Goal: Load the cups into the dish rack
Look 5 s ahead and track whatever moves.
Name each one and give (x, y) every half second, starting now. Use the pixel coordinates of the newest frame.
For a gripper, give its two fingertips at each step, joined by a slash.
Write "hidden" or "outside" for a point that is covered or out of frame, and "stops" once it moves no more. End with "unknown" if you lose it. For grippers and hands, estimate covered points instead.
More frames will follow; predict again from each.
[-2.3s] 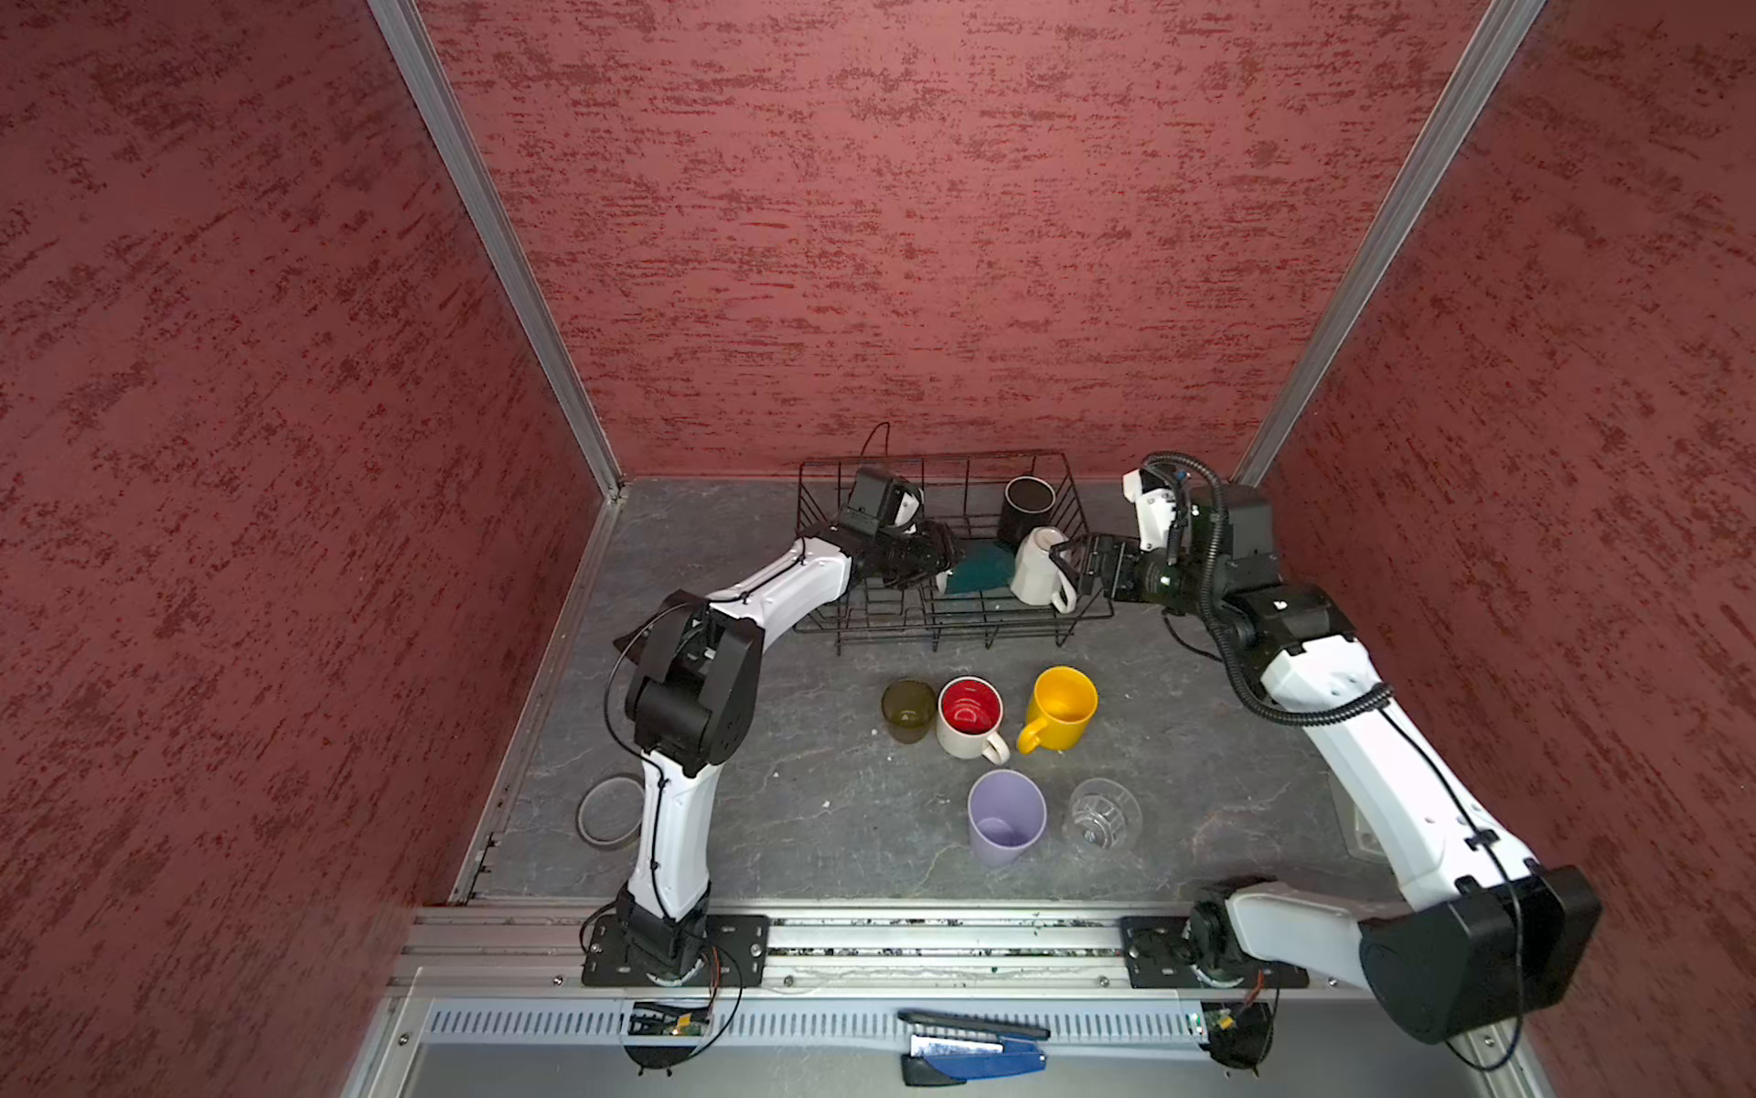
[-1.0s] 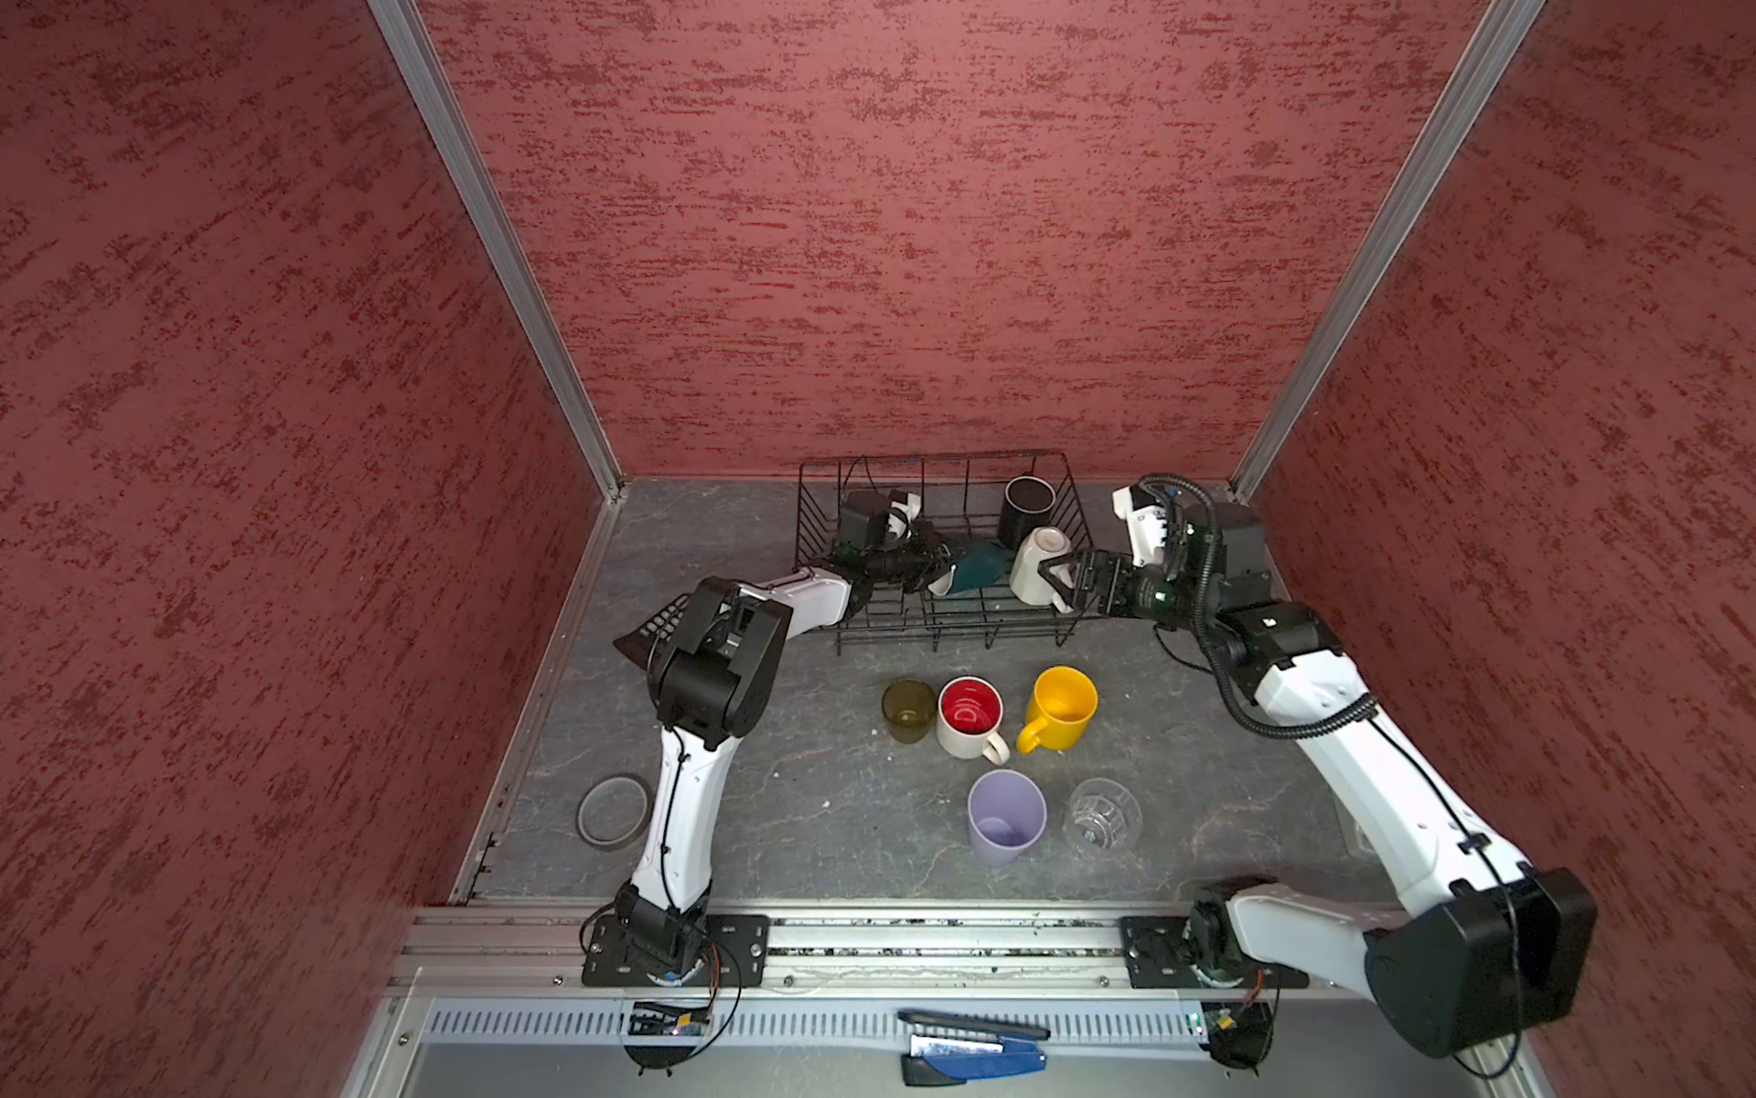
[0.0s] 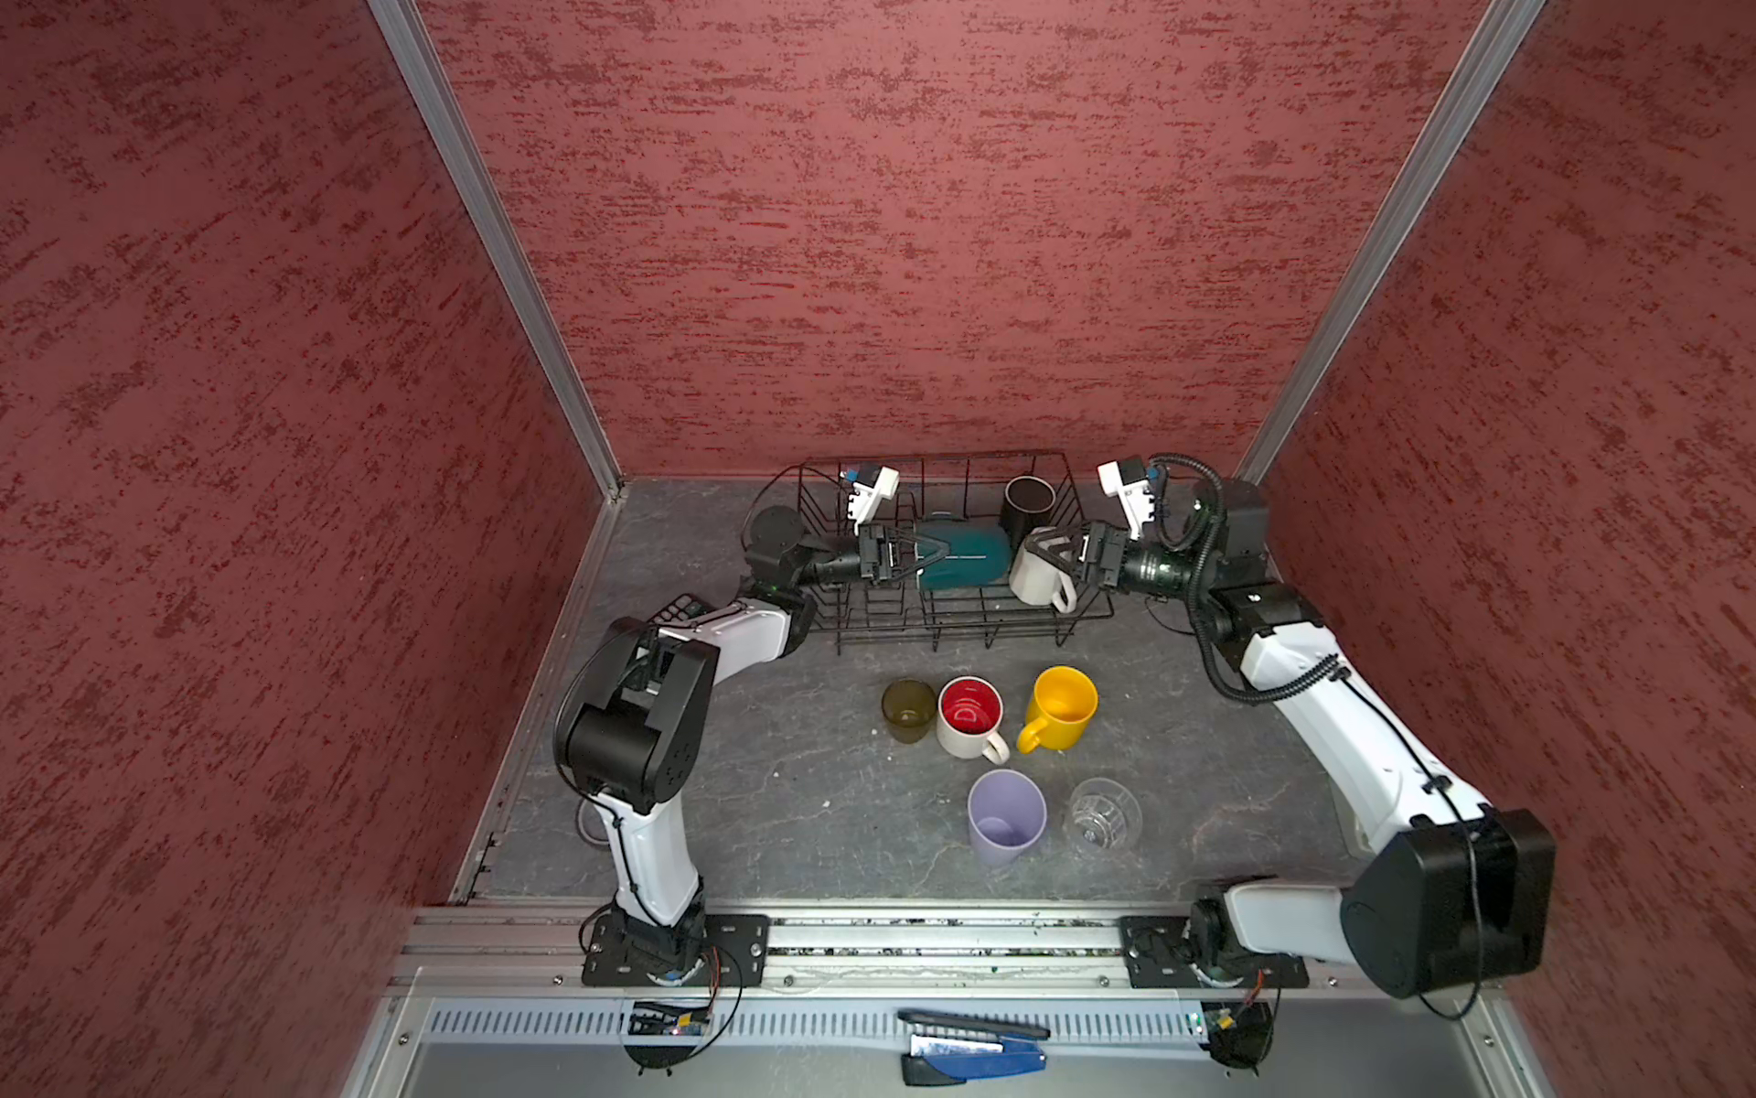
teal cup: (960, 557) (960, 567) (960, 571) (961, 575) (956, 571) (951, 567) (948, 565) (947, 565) (947, 558) (960, 552) (922, 554)
robot's left gripper: (947, 549)/(947, 548) (942, 564)/(942, 564) (950, 578)/(950, 580) (952, 586)/(952, 589) (948, 575)/(948, 586) (938, 566)/(942, 585) (943, 578)/(943, 581) (933, 560)/(943, 584) (876, 544)/(905, 577) (748, 543)/(814, 548) (690, 605)/(761, 596)
robot's right gripper: (1029, 541)/(1048, 552) (993, 549)/(1012, 560) (967, 557)/(983, 571) (949, 562)/(962, 575) (949, 557)/(957, 570) (946, 552)/(954, 566) (943, 551)/(951, 560) (938, 551)/(952, 565) (937, 539)/(960, 553) (946, 536)/(986, 542) (907, 540)/(954, 534)

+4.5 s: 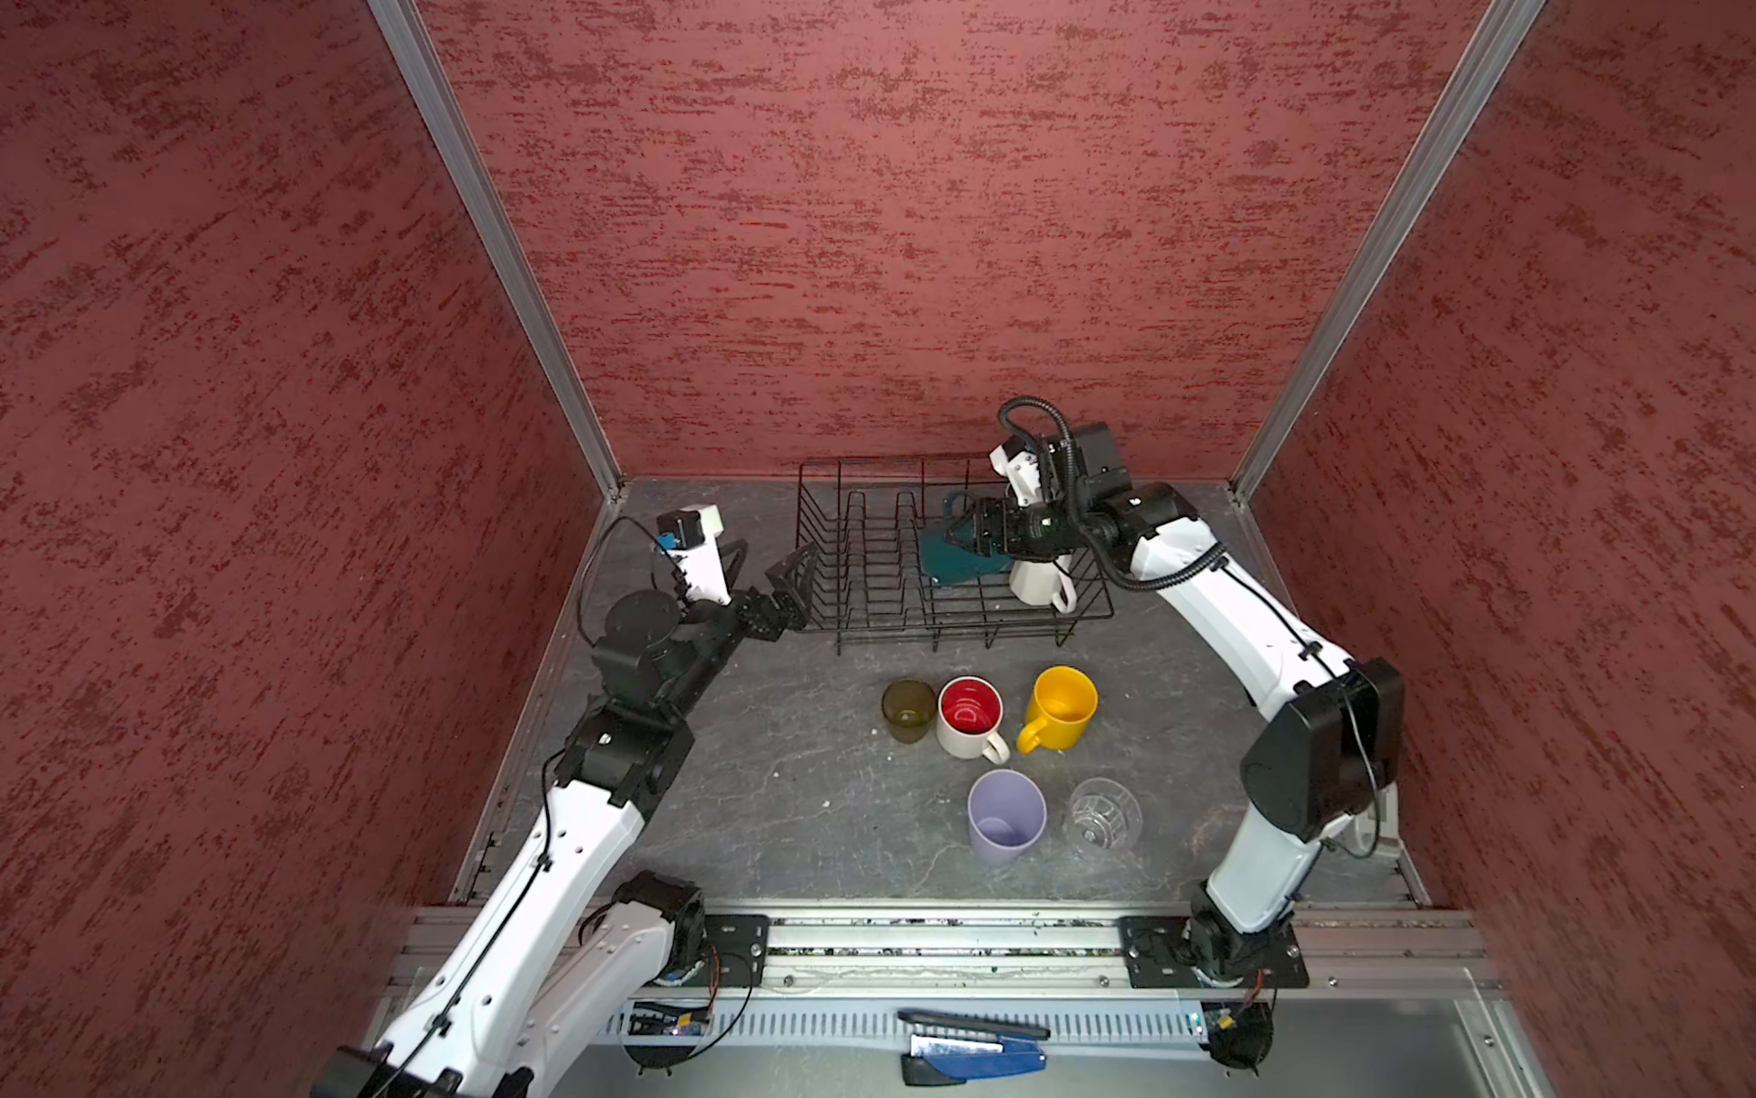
teal cup: (960, 552) (922, 554) (919, 579) stops
yellow mug: (1059, 708) (1059, 708) (1059, 708) (1059, 708) (1059, 708) (1059, 708) (1059, 708) (1059, 708) (1063, 702) (1073, 673) (1039, 603)
robot's left gripper: (748, 543)/(814, 548) (690, 605)/(761, 596) (668, 648)/(741, 632) (678, 672)/(747, 650) (697, 684)/(759, 660) (698, 680)/(760, 656) (708, 664)/(770, 641) (703, 667)/(765, 646) (702, 671)/(765, 650) (709, 662)/(771, 646) (767, 638)/(823, 667)
robot's right gripper: (946, 536)/(986, 542) (907, 540)/(954, 534) (903, 573)/(949, 561) (899, 576)/(945, 564) (890, 573)/(943, 559) (937, 561)/(992, 547) (1075, 691)/(1120, 690) (1081, 699)/(1108, 701) (1085, 693)/(1089, 693) (1119, 673)/(1123, 674) (1064, 604)/(1066, 605)

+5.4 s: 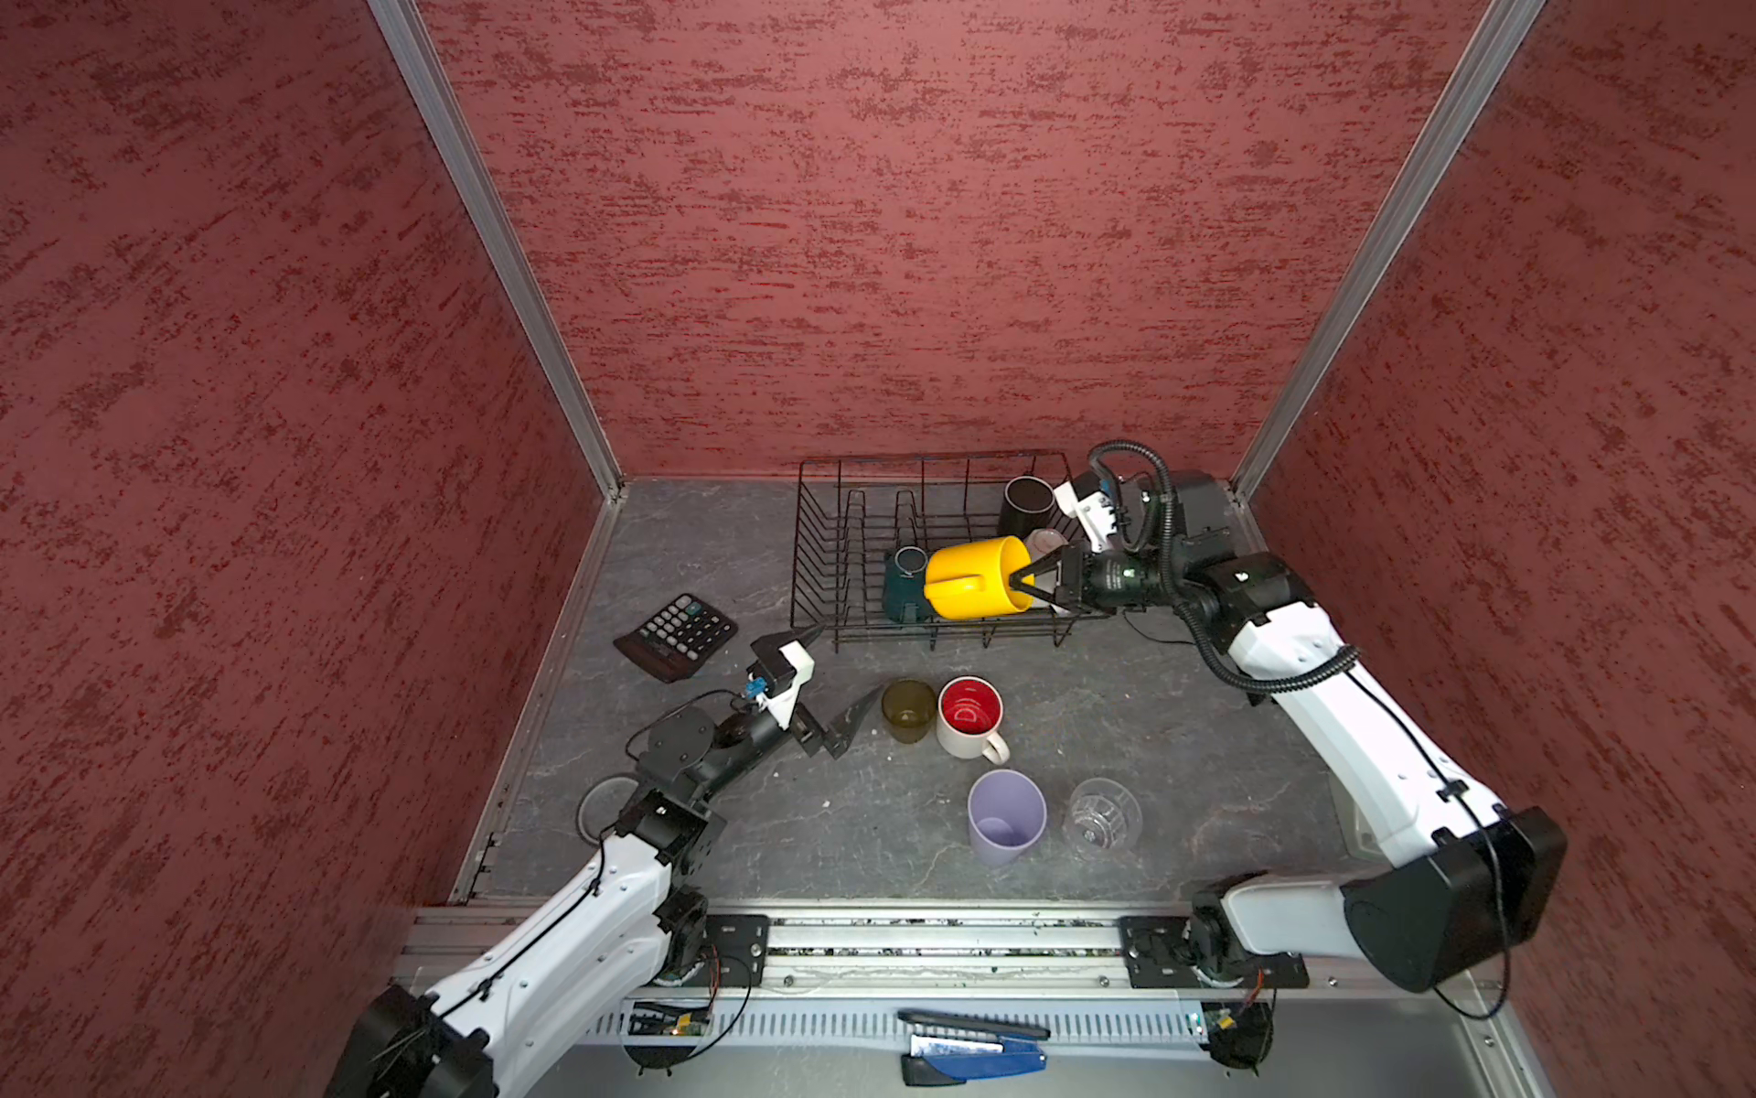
yellow mug: (979, 579) (941, 601) (905, 631) (892, 640) (878, 649) (873, 648) (852, 603) (840, 576) (831, 555) (840, 565) (848, 574)
robot's left gripper: (829, 626)/(881, 687) (850, 604)/(897, 675) (858, 605)/(901, 679) (863, 604)/(902, 678) (869, 611)/(901, 683) (872, 614)/(898, 681) (846, 583)/(880, 635) (781, 515)/(830, 518) (798, 559)/(848, 544) (819, 568)/(869, 555) (822, 579)/(873, 570)
robot's right gripper: (1010, 582)/(1011, 582) (971, 601)/(972, 602) (936, 631)/(938, 631) (920, 639)/(921, 639) (905, 651)/(906, 651) (900, 653)/(901, 654) (897, 618)/(908, 628) (982, 553)/(1015, 570) (1007, 552)/(1046, 564) (1011, 565)/(1053, 573) (1013, 575)/(1055, 583)

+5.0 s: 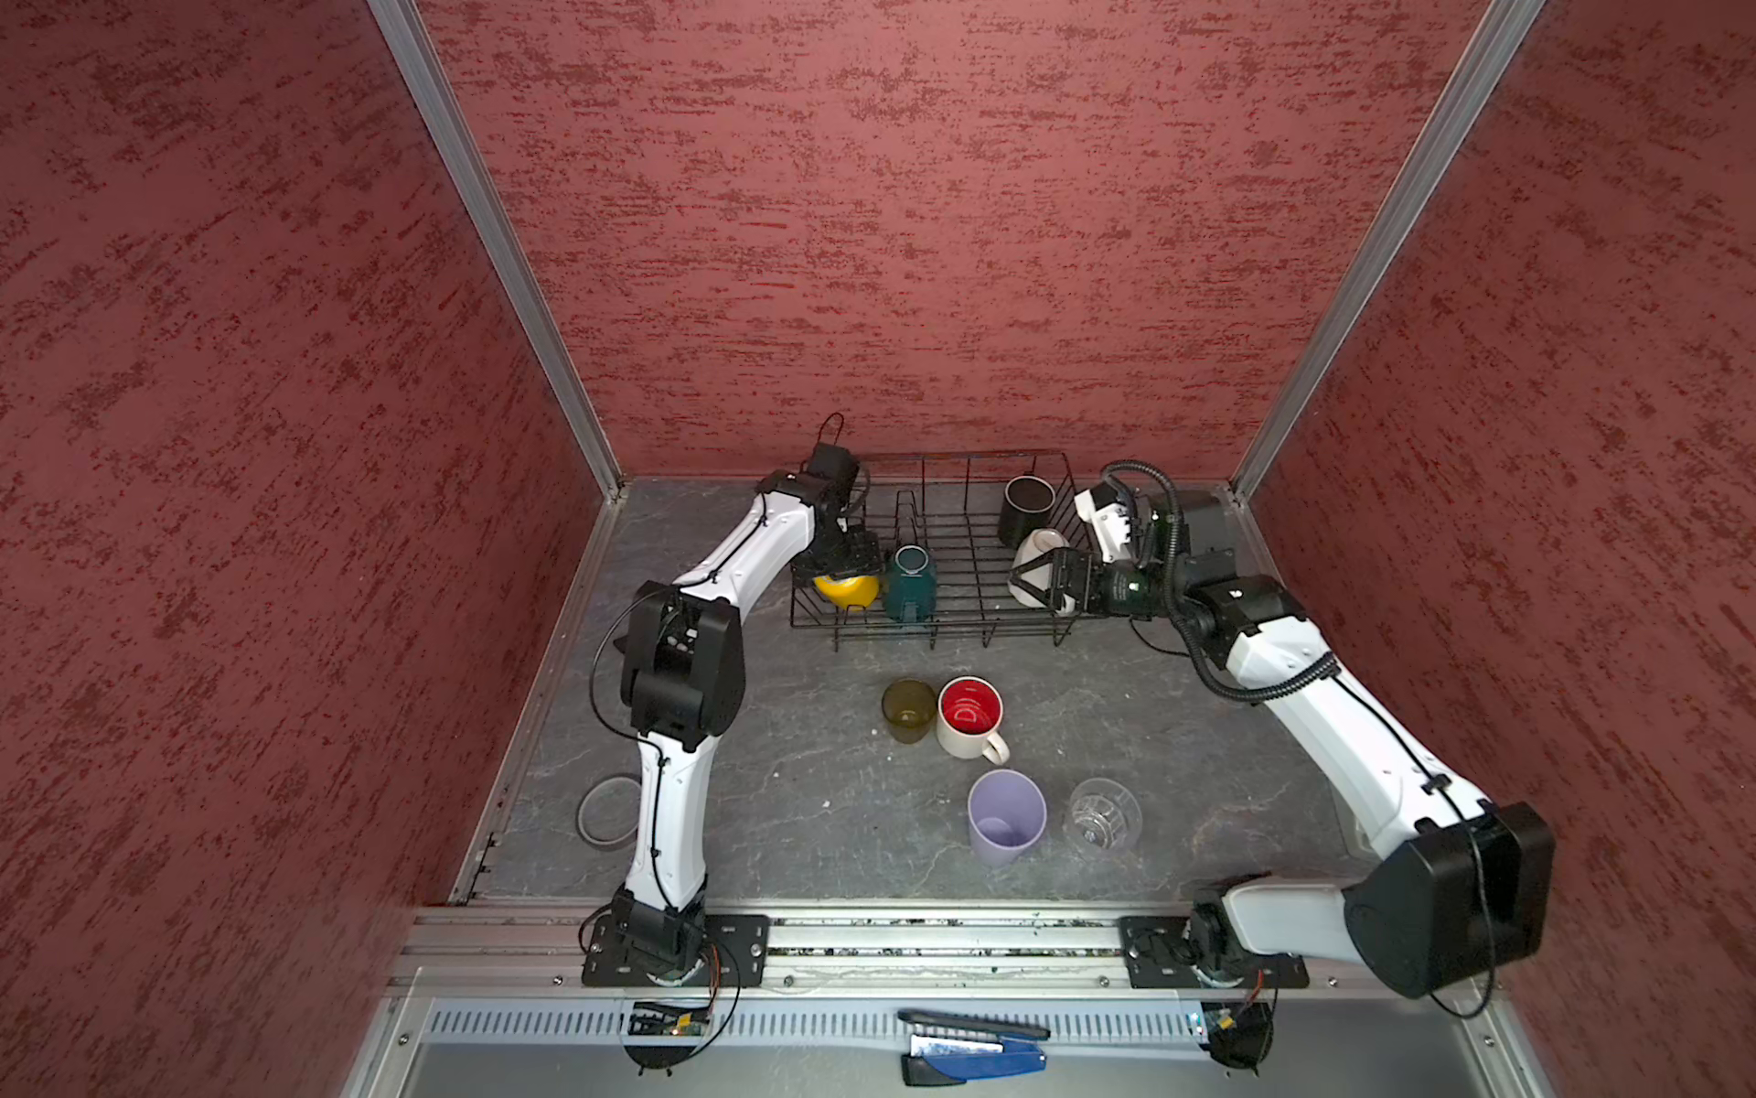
robot's left gripper: (822, 579)/(873, 570) (817, 574)/(876, 562) (810, 553)/(872, 540) (788, 554)/(855, 543) (814, 576)/(874, 569) (819, 572)/(870, 569) (821, 566)/(871, 575) (799, 513)/(865, 525) (755, 494)/(828, 497) (732, 549)/(805, 548) (708, 568)/(783, 565)
robot's right gripper: (1013, 575)/(1055, 583) (1015, 579)/(1059, 586) (1016, 582)/(1061, 588) (1017, 584)/(1062, 590) (1017, 586)/(1063, 592) (1017, 586)/(1063, 592) (1017, 586)/(1062, 592) (1020, 591)/(1068, 596) (1015, 653)/(1055, 648) (992, 709)/(1027, 702) (989, 706)/(1001, 703)

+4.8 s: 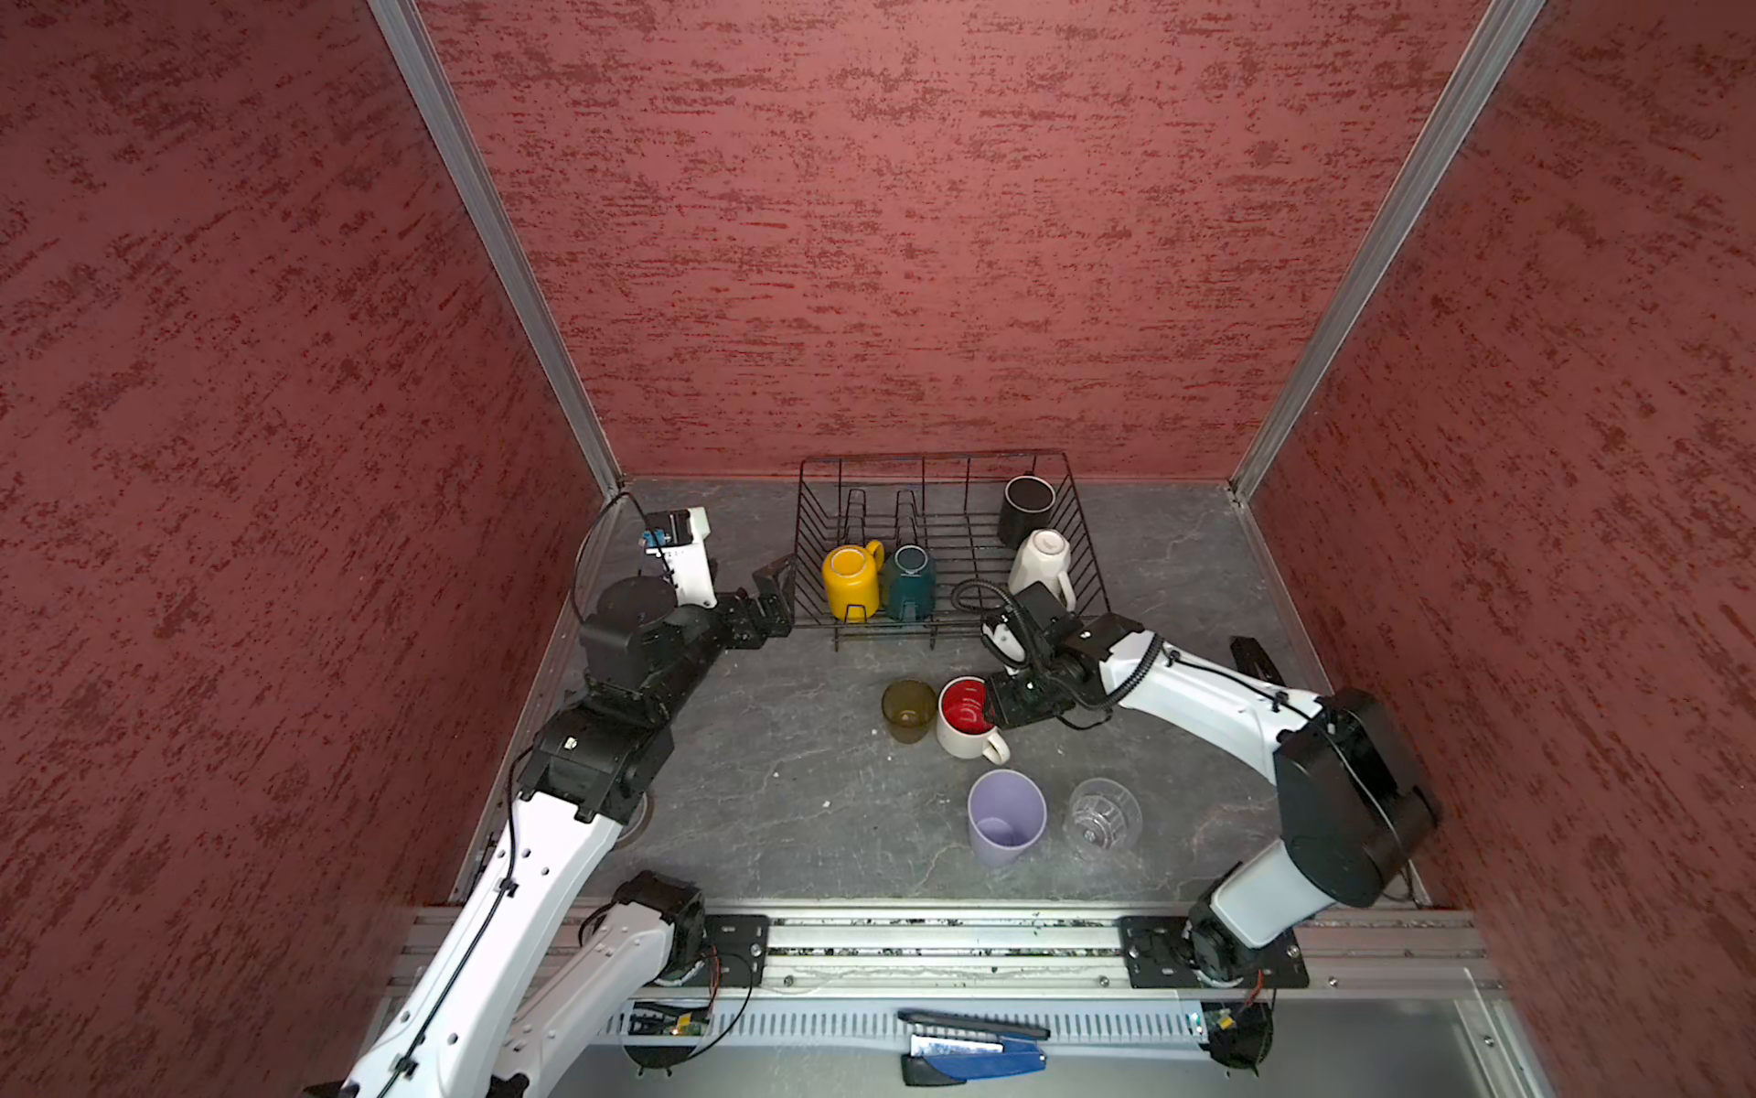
white mug with red interior: (971, 719) (971, 716) (956, 674) (936, 631) (915, 609) (907, 611) (901, 615) (897, 623) (895, 621) (885, 617) (876, 603)
robot's left gripper: (718, 562)/(792, 560) (697, 574)/(773, 570) (695, 582)/(769, 577) (762, 586)/(818, 609) (824, 589)/(859, 646) (851, 584)/(877, 654) (858, 583)/(879, 660) (857, 582)/(878, 657) (863, 579)/(883, 650) (880, 578)/(895, 650) (884, 579)/(896, 641)
robot's right gripper: (986, 716)/(1011, 710) (997, 701)/(999, 700) (996, 657)/(998, 657) (969, 621)/(972, 621) (944, 591)/(945, 591) (934, 599)/(934, 598) (927, 595)/(927, 595) (930, 604)/(931, 603) (925, 606)/(925, 606) (909, 605)/(909, 605) (902, 602)/(903, 602)

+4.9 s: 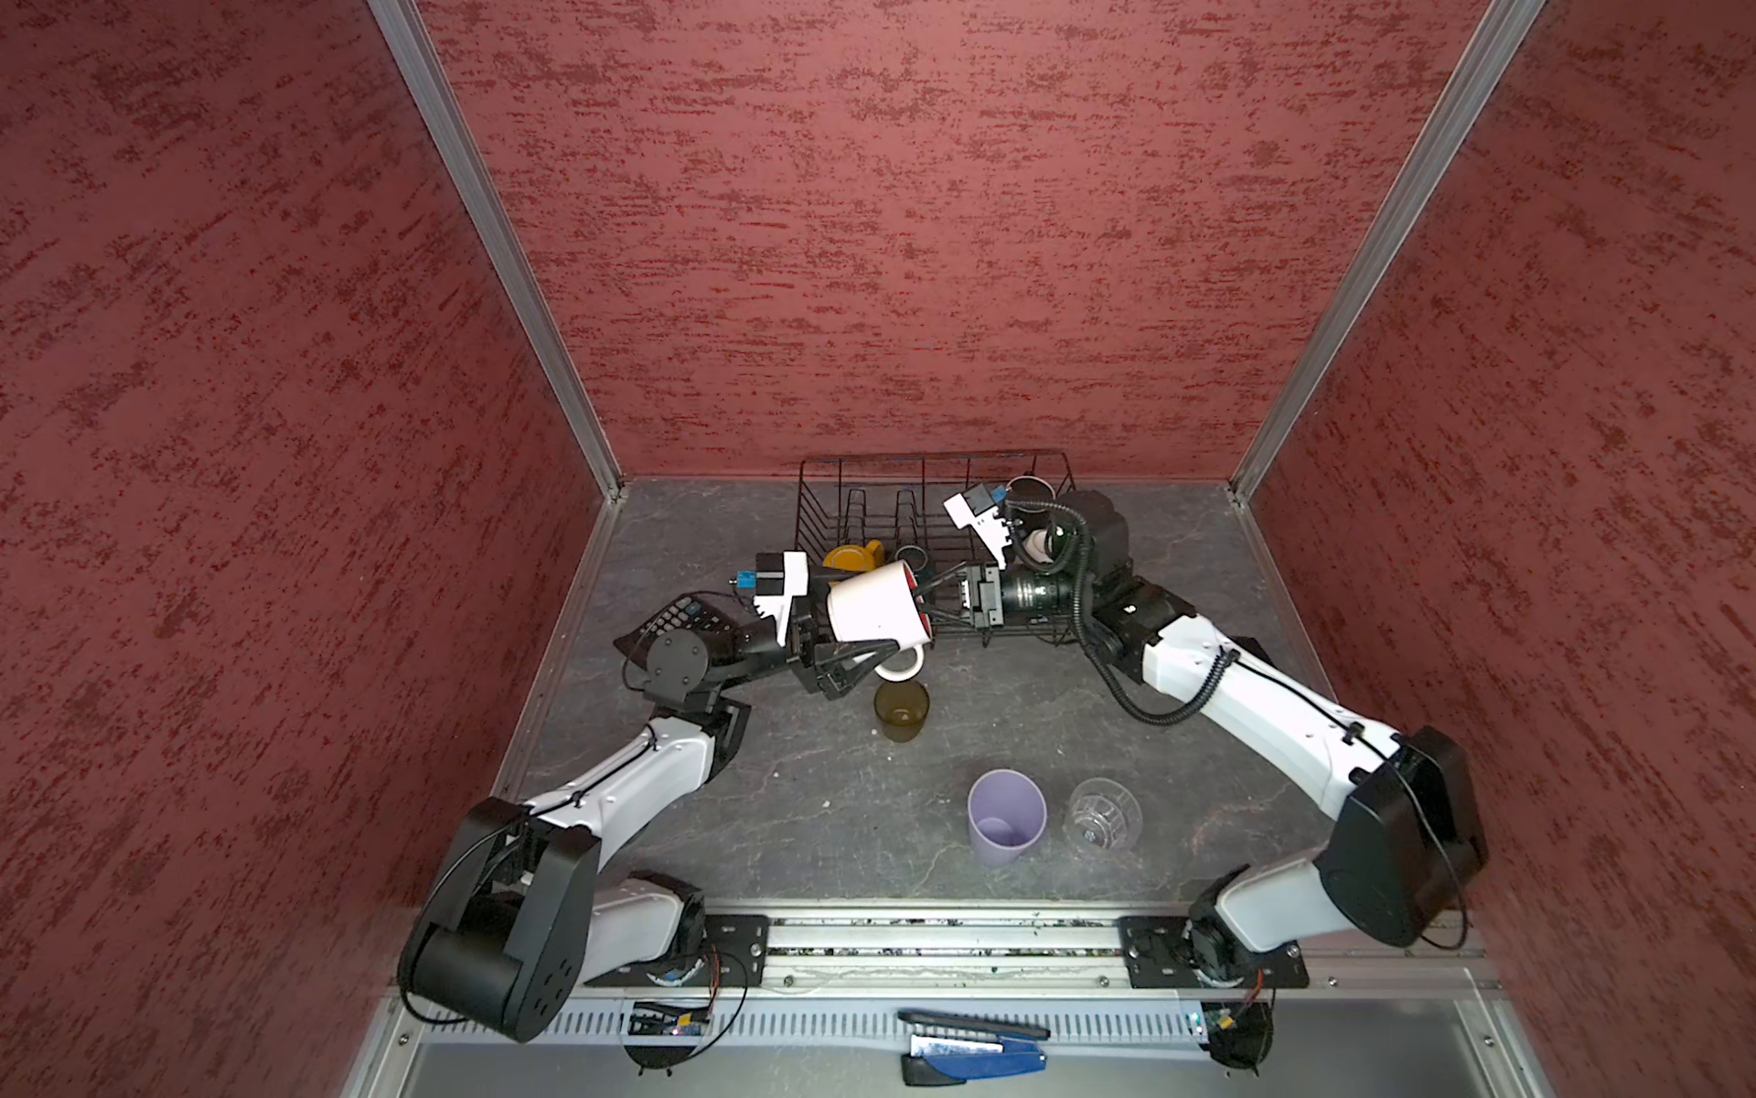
white mug with red interior: (878, 612) (866, 564) (853, 516) (844, 482) (842, 488) (842, 504) (848, 516) stops
robot's left gripper: (884, 580)/(896, 641) (876, 566)/(897, 620) (836, 498)/(881, 533) (818, 465)/(866, 490) (810, 457)/(850, 489) (821, 477)/(854, 512) (831, 491)/(860, 528) (829, 489)/(860, 530) (828, 472)/(865, 514) (784, 378)/(846, 411) (717, 474)/(787, 479)
robot's right gripper: (902, 602)/(903, 602) (898, 603)/(901, 601) (953, 561)/(974, 566) (992, 531)/(1036, 534) (1001, 547)/(1047, 549) (1003, 555)/(1050, 558) (1002, 560)/(1048, 564) (1000, 558)/(1045, 563) (997, 561)/(1041, 567) (981, 604)/(1018, 599) (927, 686)/(958, 674)

